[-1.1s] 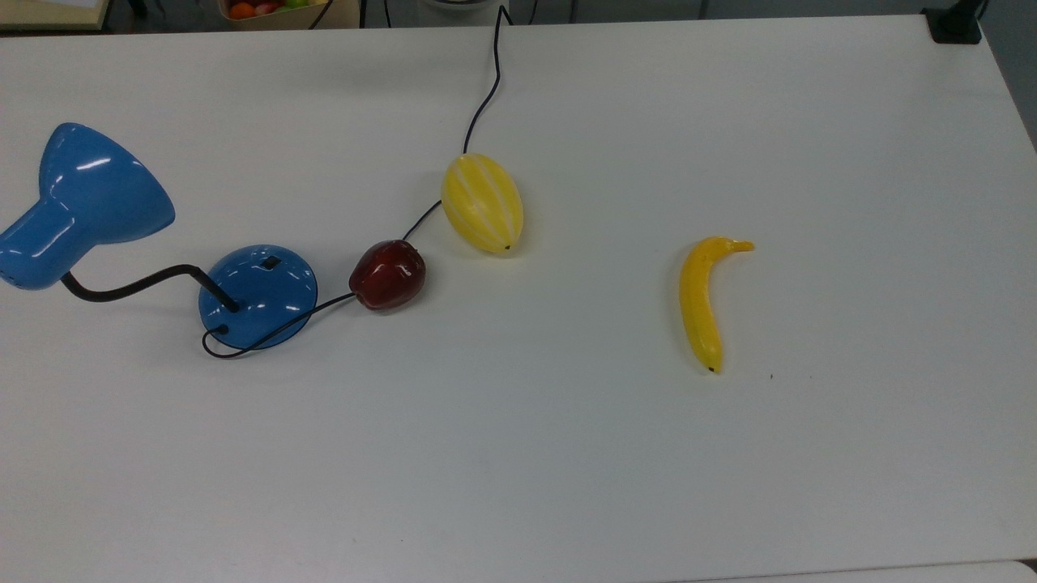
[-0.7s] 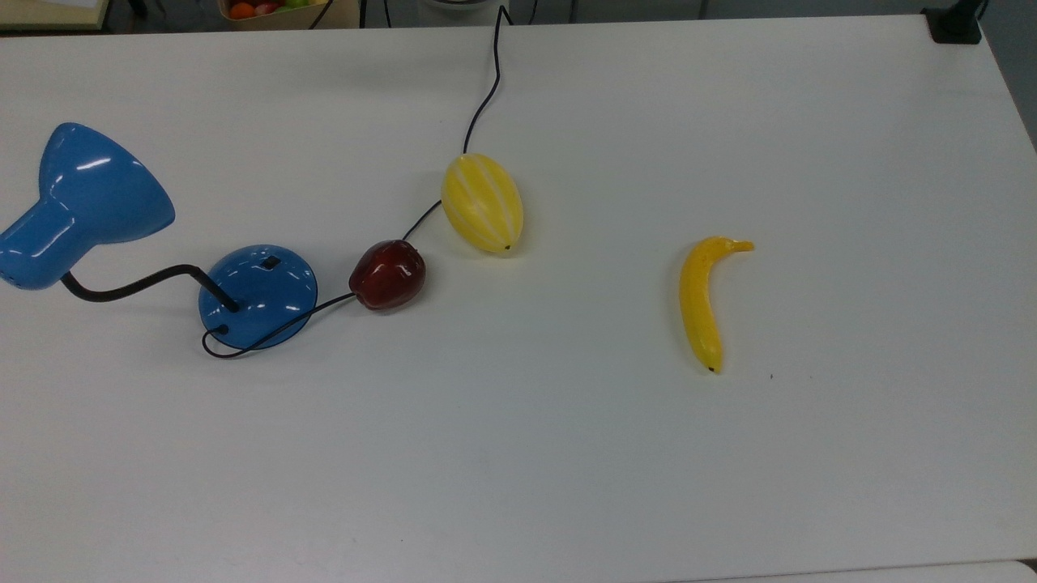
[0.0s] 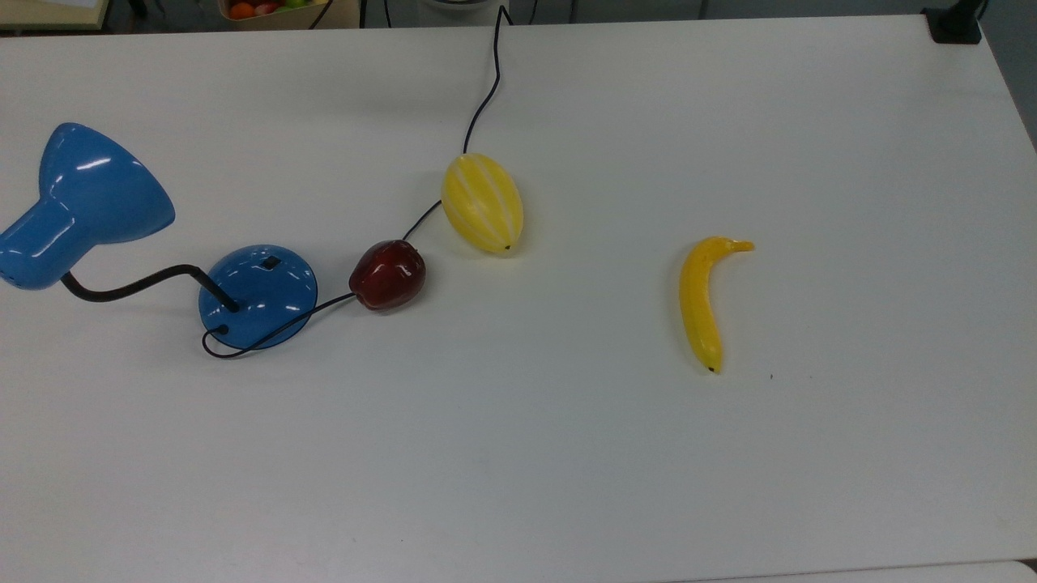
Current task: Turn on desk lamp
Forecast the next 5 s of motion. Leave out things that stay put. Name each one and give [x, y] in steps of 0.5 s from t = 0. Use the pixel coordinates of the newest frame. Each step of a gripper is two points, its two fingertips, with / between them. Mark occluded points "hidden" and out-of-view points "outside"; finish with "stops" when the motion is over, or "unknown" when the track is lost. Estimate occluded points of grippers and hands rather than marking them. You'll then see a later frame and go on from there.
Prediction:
gripper: outside [263, 105]/[285, 109] [253, 173]/[253, 173] [253, 179]/[254, 180] [259, 223]/[259, 223] [273, 245]/[274, 245] [277, 253]/[277, 253] [262, 260]/[262, 260] stops

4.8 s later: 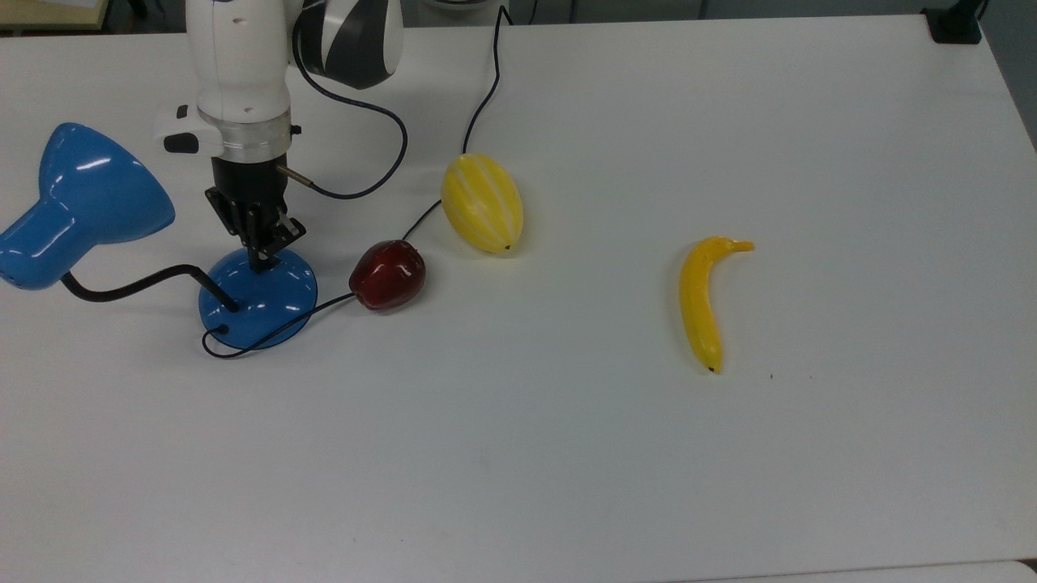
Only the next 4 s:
gripper: [262, 268]/[263, 268] [264, 264]/[264, 264] [265, 262]/[265, 263] [265, 263]/[266, 264] [261, 273]/[262, 273] [260, 269]/[261, 269] [255, 153]/[272, 162] [304, 45]/[375, 60] [285, 24]/[365, 31]

